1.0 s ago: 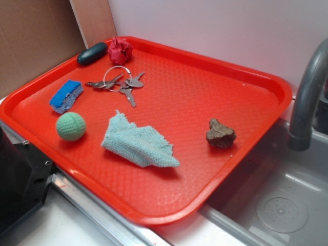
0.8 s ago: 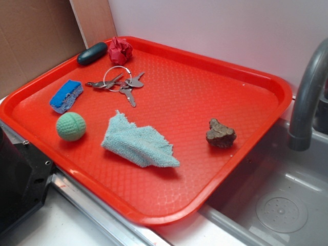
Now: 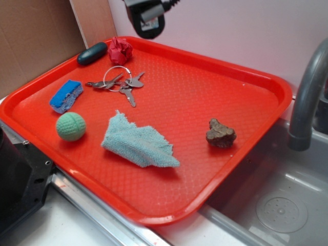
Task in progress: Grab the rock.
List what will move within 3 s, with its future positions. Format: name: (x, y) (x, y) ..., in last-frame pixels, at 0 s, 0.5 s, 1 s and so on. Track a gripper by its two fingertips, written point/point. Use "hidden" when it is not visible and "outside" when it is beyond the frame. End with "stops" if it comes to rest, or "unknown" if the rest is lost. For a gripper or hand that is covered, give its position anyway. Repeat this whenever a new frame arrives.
robot's right gripper: (140, 12)/(156, 39) (143, 13)/(157, 40) (206, 98)/(212, 133) (234, 129)/(232, 165) (230, 137)/(230, 166) (174, 91)/(184, 117) (99, 26)/(127, 39)

